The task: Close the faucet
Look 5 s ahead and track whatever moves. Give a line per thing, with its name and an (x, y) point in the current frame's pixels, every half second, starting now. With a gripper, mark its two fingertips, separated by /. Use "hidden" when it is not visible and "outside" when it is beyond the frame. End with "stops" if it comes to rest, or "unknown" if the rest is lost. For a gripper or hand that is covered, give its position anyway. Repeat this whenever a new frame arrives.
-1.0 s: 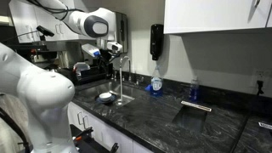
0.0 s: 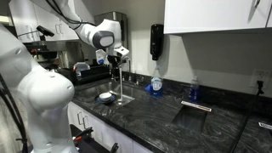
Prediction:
gripper: (118, 80)/(115, 73) (127, 80)/(127, 72) (134, 79)/(135, 72) (136, 80)/(138, 73) (137, 78)/(139, 75) (136, 76)/(136, 76) (137, 76)/(137, 76) (142, 78)/(142, 78) (142, 78)/(142, 78) (145, 78)/(145, 78) (147, 79)/(147, 79)

